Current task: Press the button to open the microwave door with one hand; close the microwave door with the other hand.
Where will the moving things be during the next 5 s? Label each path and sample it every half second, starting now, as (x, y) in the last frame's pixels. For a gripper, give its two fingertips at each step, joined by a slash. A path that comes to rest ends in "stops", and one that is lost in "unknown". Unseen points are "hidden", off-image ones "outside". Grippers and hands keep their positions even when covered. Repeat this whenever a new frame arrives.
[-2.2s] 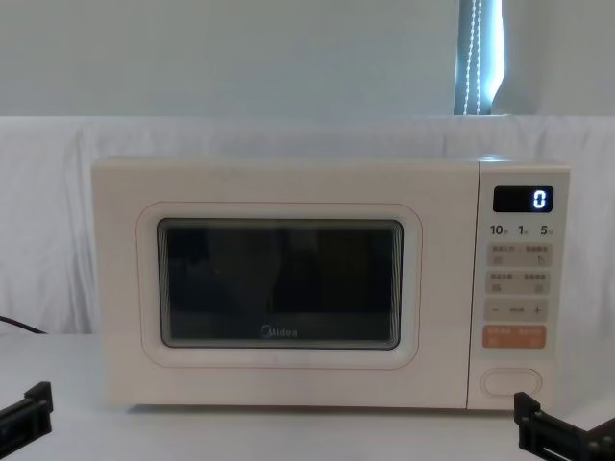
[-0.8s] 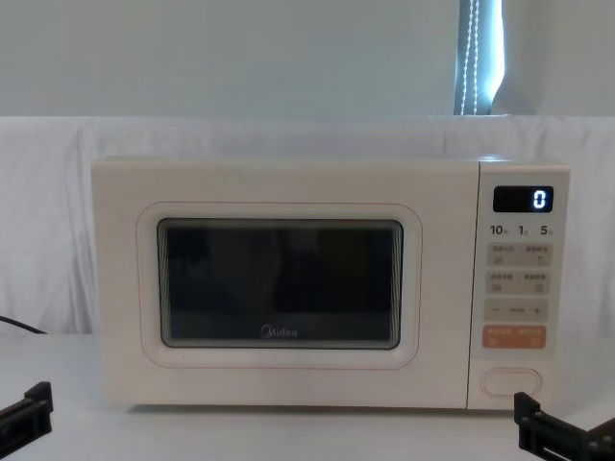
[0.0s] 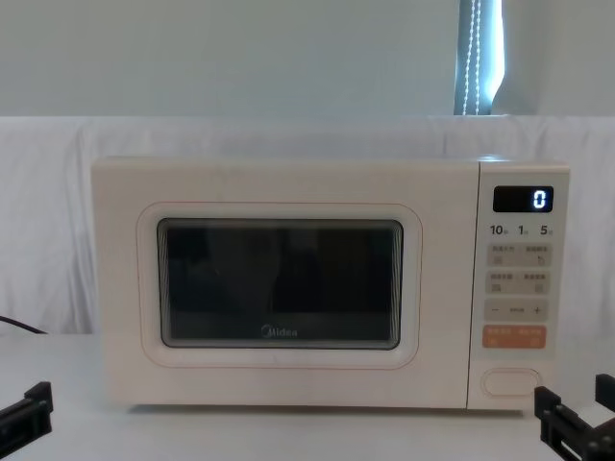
right black gripper: (541, 396)/(602, 384) (569, 395)/(585, 391) (575, 394)/(584, 392) (568, 388)/(578, 386) (550, 382)/(560, 380) (535, 384)/(544, 382) (529, 386)/(537, 384) (524, 385)/(532, 383) (519, 384)/(528, 383) (514, 382)/(523, 380) (509, 378)/(518, 376)

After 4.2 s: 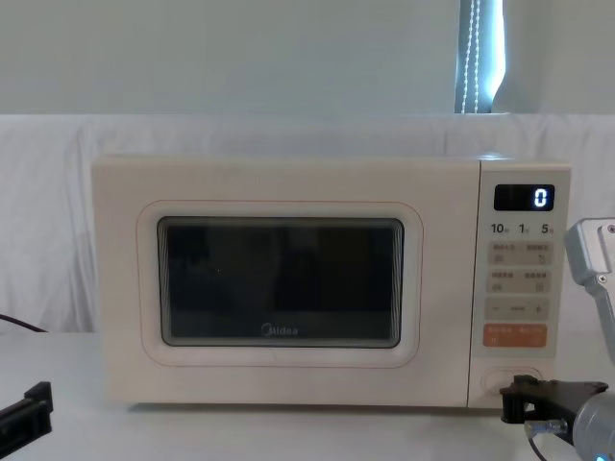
cream microwave door with dark window: (285, 283) (284, 282) (283, 281) (283, 280) (286, 289) (268, 303) (214, 310) (170, 316) stops
right black gripper: (517, 384)/(526, 382) (512, 380)/(521, 379) (507, 377)/(516, 375) (504, 374)/(512, 372) (500, 373)/(509, 371) (499, 373)/(507, 371) (503, 371)/(512, 369) (517, 369)/(526, 368) (574, 367)/(583, 365) (608, 369)/(613, 367) (609, 380)/(613, 378)

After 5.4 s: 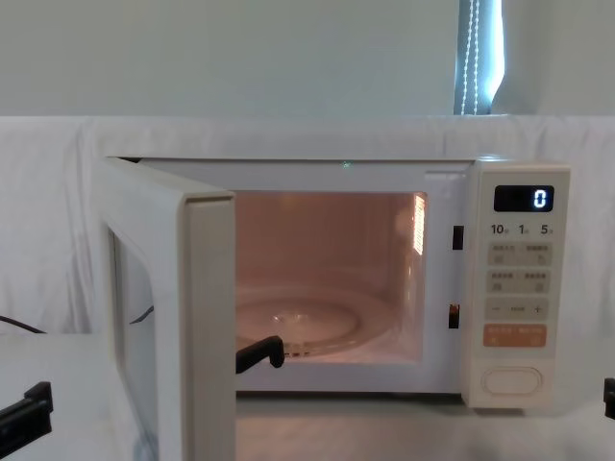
left black gripper: (43, 391)/(0, 384) (43, 391)/(0, 384) (43, 391)/(0, 384) (43, 391)/(0, 384) (43, 391)/(0, 384) (43, 391)/(0, 384) (37, 390)/(0, 384) (18, 389)/(0, 385) (0, 386)/(0, 385) outside (86, 229)/(79, 225)

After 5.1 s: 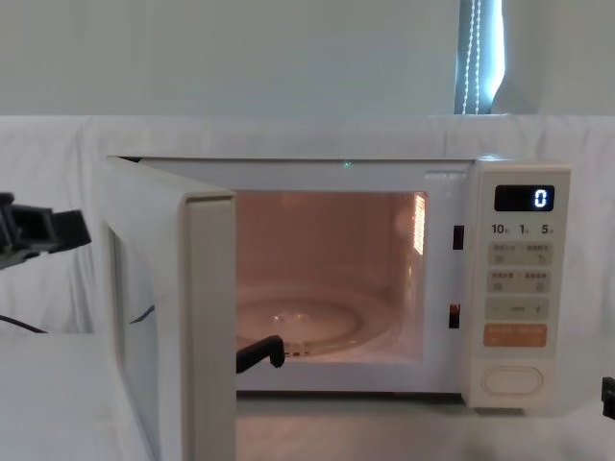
cream microwave door with dark window: (170, 316) (187, 315) (228, 313) (269, 310) (287, 305) (291, 299) (291, 292) (291, 287) (290, 284) stops
left black gripper: (86, 229)/(79, 225) (125, 221)/(118, 217) (185, 206)/(179, 201) (243, 193)/(237, 189) (281, 195)/(276, 191) (289, 197)/(284, 193) (290, 201)/(285, 196) (295, 202)/(291, 197) (304, 201)/(299, 196) (308, 199)/(303, 195) (292, 205)/(287, 201)

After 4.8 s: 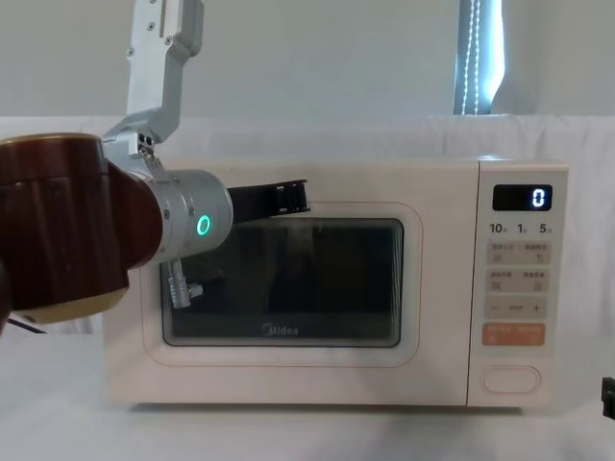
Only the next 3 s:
left black gripper: (307, 198)/(302, 194) (270, 217)/(264, 213) (233, 236)/(226, 231) (193, 261)/(182, 256) (142, 311)/(112, 305) (90, 361)/(42, 355) (59, 391)/(0, 384)

